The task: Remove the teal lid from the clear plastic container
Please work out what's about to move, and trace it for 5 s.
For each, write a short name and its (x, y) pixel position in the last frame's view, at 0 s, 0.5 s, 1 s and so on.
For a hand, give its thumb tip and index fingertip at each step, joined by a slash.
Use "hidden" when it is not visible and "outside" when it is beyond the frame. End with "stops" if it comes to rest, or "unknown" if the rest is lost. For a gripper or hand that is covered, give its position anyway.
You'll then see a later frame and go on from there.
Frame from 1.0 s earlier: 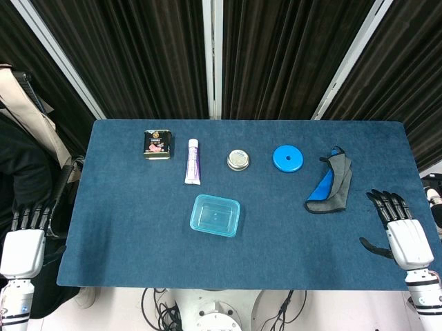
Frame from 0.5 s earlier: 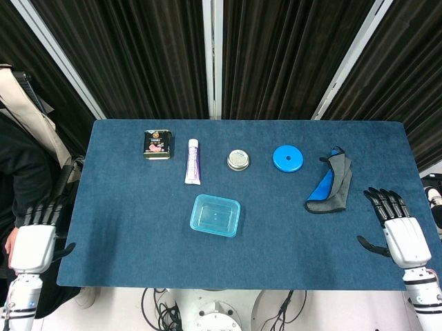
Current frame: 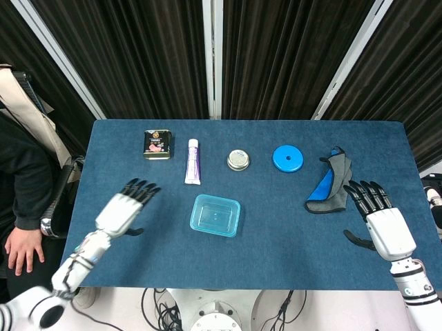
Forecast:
teal lid: (215, 215) (215, 215) (216, 215) (219, 215) (224, 217) (225, 219) (226, 218) stops
clear plastic container: (215, 216) (215, 216) (216, 216) (219, 216) (224, 218) stops
left robot hand: (143, 230)/(160, 188) (184, 235)/(207, 195) (196, 232)/(219, 192) (206, 234)/(223, 196) (212, 236)/(227, 198) stops
right robot hand: (344, 231)/(343, 185) (340, 228)/(340, 183) (341, 228)/(342, 183) (305, 234)/(293, 193) (253, 241)/(231, 208) (244, 240)/(223, 210) (242, 241)/(222, 211) (241, 239)/(222, 208) (242, 235)/(223, 203) (241, 234)/(224, 202) (242, 230)/(237, 223)

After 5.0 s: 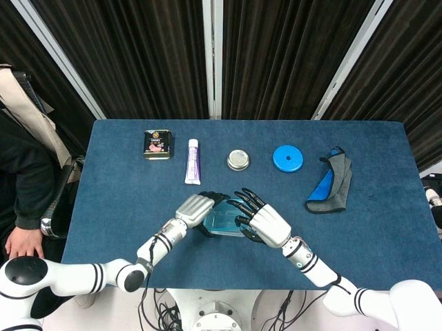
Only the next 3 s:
teal lid: (227, 215) (227, 214) (229, 211) (244, 203) (272, 192) (270, 206) (270, 208)
left robot hand: (215, 236)/(230, 197) (212, 236)/(230, 193) (209, 232)/(227, 190) (202, 229)/(218, 185) (193, 225)/(204, 180) (177, 216)/(182, 168) (106, 212)/(96, 167)
right robot hand: (242, 230)/(237, 223) (243, 230)/(238, 223) (246, 226)/(242, 219) (262, 210)/(257, 205) (288, 199)/(285, 192) (299, 218)/(294, 180) (330, 218)/(328, 182)

